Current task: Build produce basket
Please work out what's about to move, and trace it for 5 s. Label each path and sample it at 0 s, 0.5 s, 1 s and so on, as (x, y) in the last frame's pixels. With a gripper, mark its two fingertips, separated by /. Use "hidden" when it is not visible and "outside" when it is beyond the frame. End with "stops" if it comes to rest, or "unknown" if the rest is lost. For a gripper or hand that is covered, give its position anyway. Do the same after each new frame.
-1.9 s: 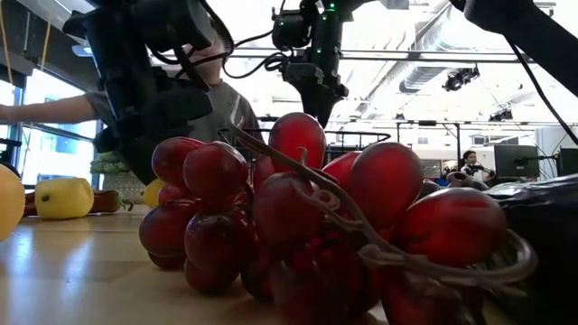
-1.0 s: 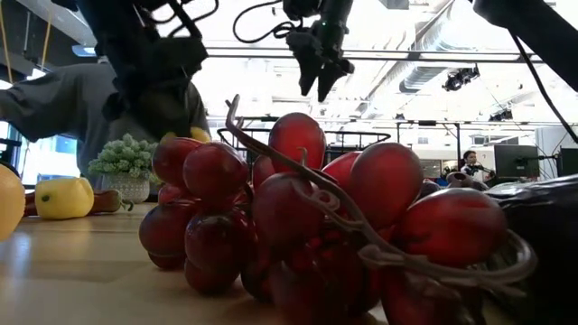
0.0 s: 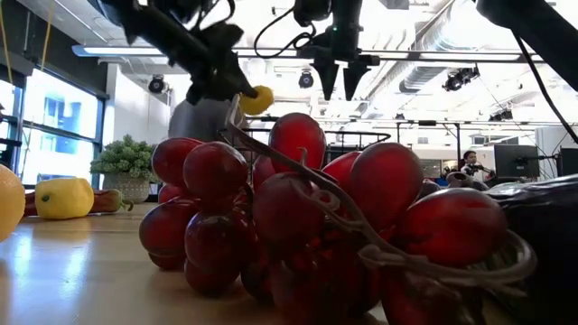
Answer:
small yellow lemon: (256, 100) (260, 146) (258, 176) (259, 180) (259, 183) hidden hidden hidden hidden hidden hidden
robot's left gripper: (249, 105)/(255, 99) (252, 141)/(258, 136) (247, 144)/(259, 136) (256, 118)/(269, 109) (259, 94)/(272, 86) (259, 92)/(272, 84) (259, 92)/(271, 85) (255, 96)/(266, 91) stops
robot's right gripper: (328, 100)/(348, 101) (329, 100)/(349, 100) (335, 103)/(353, 101) (340, 105)/(357, 103) (375, 94)/(392, 91) (423, 88)/(444, 87) (450, 98)/(474, 99) (443, 116)/(465, 117) (423, 137)/(438, 135) (435, 169)/(438, 165) (434, 185)/(432, 181)

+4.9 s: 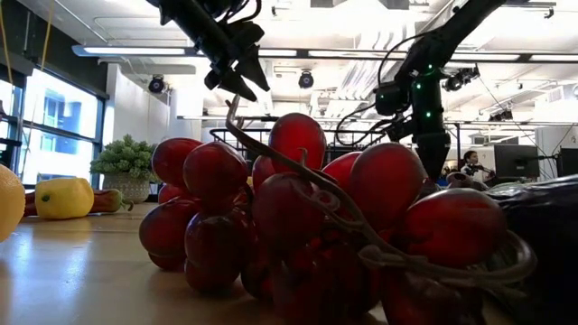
dark green avocado: hidden hidden hidden hidden (405, 123) (360, 90) (325, 57) (306, 49) (292, 48) stops
robot's left gripper: (254, 98)/(266, 90) (253, 98)/(266, 91) (252, 98)/(265, 91) (248, 100)/(260, 92) (244, 93)/(254, 82) (253, 82)/(259, 63) (257, 77)/(263, 53) (271, 53)/(266, 30) (275, 55)/(275, 34) (291, 49)/(292, 28) (293, 50)/(294, 38)
robot's right gripper: (434, 182)/(431, 178) (441, 198)/(439, 194) (442, 202)/(441, 200) (439, 186)/(442, 185) (414, 138)/(421, 138) (354, 96)/(362, 101) (321, 57)/(329, 65) (291, 55)/(299, 65) (287, 50)/(294, 60) stops

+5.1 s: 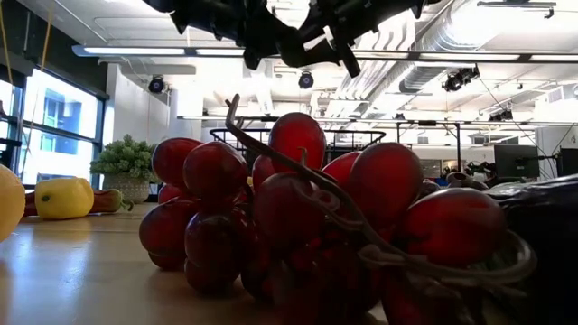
dark green avocado: (291, 48) (279, 73) (268, 99) (261, 130) (263, 166) hidden hidden hidden hidden hidden hidden
robot's left gripper: (293, 49)/(294, 39) (287, 63)/(288, 55) (261, 100)/(264, 95) (265, 121)/(269, 115) (264, 133)/(272, 124) (261, 89)/(267, 77) (253, 62)/(259, 46) (248, 68)/(252, 53) stops
robot's right gripper: (285, 48)/(293, 61) (284, 48)/(299, 71) (304, 66)/(321, 86) (312, 78)/(330, 95) (316, 83)/(333, 99) (343, 86)/(363, 101) (379, 88)/(401, 102) (408, 101)/(431, 111) (407, 98)/(428, 110) (424, 128)/(439, 133) (421, 167)/(433, 168)

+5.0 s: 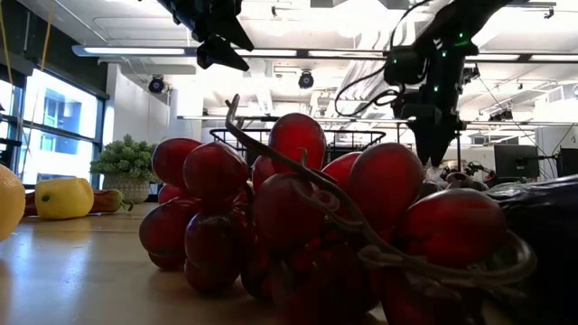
dark round fruit: hidden hidden hidden (414, 153) (378, 115) (341, 99) (334, 129) (337, 144) hidden hidden hidden
robot's left gripper: (247, 69)/(252, 53) (247, 69)/(253, 52) (247, 69)/(253, 52) (244, 71)/(251, 57) (239, 63)/(247, 50) (239, 63)/(247, 50) (239, 63)/(247, 50) (240, 62)/(247, 49) (225, 57)/(231, 42) (186, 61)/(173, 47) (155, 65)/(116, 54)
robot's right gripper: (421, 167)/(433, 168) (417, 189)/(431, 189) (422, 198)/(435, 198) (416, 174)/(427, 174) (368, 97)/(379, 103) (337, 96)/(346, 103) (328, 124)/(341, 133) (334, 138)/(351, 147) (331, 119)/(350, 128) (329, 112)/(350, 124) (331, 111)/(350, 123)

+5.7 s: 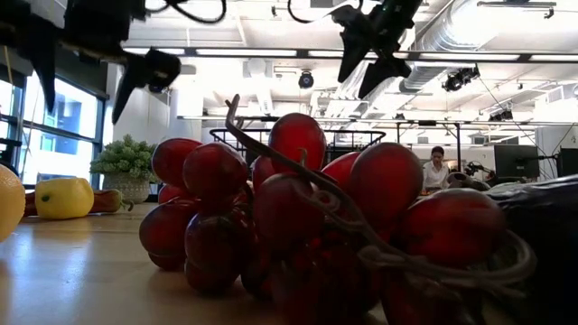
large yellow lemon: (64, 199) (67, 198) (75, 197) (81, 197) (130, 166) (207, 125) (250, 114) (256, 109) (267, 95) hidden hidden
robot's left gripper: (115, 131)/(59, 122) (106, 177)/(48, 168) (105, 205)/(49, 199) (99, 208)/(70, 207) (136, 183)/(114, 181) (230, 128)/(219, 127) (261, 119)/(256, 120) (263, 107)/(258, 107) (267, 110)/(265, 112) (260, 120)/(258, 123) (249, 134)/(246, 139)
robot's right gripper: (340, 83)/(358, 97) (342, 84)/(359, 98) (342, 84)/(359, 98) (344, 81)/(360, 95) (349, 69)/(364, 84) (354, 58)/(369, 75) (366, 61)/(383, 78) stops

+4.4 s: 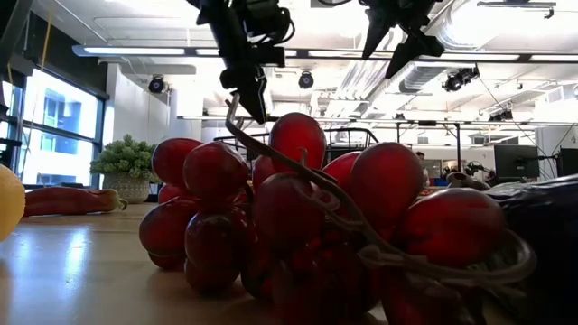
robot's left gripper: (262, 120)/(260, 123) (252, 130)/(250, 134) (237, 141)/(233, 144) (236, 140)/(230, 143) (236, 126)/(233, 129) (226, 102)/(223, 98) (219, 87)/(216, 80) (220, 84)/(216, 78) (215, 90)/(215, 86) (211, 92)/(214, 89) (210, 93)/(213, 90)
robot's right gripper: (364, 61)/(385, 78) (364, 61)/(385, 78) (364, 61)/(385, 78) (365, 61)/(384, 78) (368, 61)/(388, 78) (402, 63)/(427, 77) (438, 75)/(466, 80) (451, 96)/(476, 95) (447, 144)/(474, 142) (454, 175)/(482, 173) (454, 197)/(484, 197)

